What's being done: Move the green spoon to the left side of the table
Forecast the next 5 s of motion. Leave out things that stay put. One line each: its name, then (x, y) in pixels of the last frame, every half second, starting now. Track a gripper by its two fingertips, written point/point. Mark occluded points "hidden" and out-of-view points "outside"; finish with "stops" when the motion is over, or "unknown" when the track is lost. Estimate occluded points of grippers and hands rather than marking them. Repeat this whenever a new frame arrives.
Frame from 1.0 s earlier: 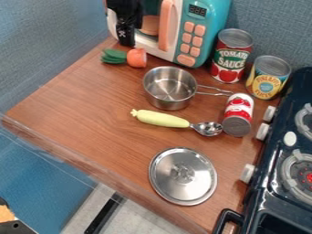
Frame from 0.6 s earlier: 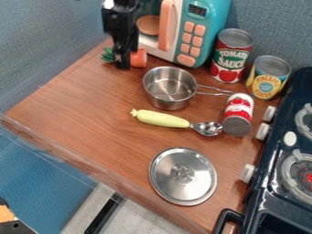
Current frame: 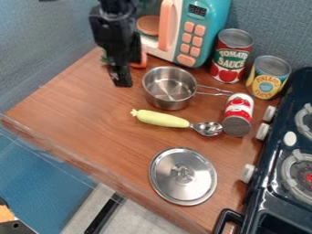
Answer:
green-handled spoon: (175, 122) (175, 122) (175, 122) (175, 122) (175, 124) (167, 119) (135, 80) (95, 48) (62, 51) (56, 73) (58, 84)
black robot gripper: (124, 85)/(134, 63) (148, 120)/(158, 96) (156, 131)/(167, 107) (159, 134)/(169, 112) (159, 133)/(166, 117) (153, 125)/(157, 114) (123, 89)/(122, 77) (89, 61)/(83, 50) (66, 60)/(57, 52) (60, 82)/(50, 75) (61, 93)/(52, 85)

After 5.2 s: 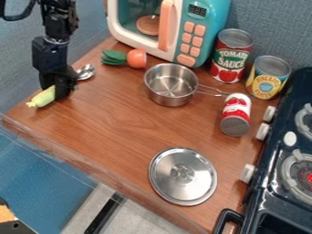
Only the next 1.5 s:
black robot gripper: (62, 98)/(52, 90) (70, 95)/(47, 82) (68, 85)/(45, 71) (65, 74)/(42, 59)

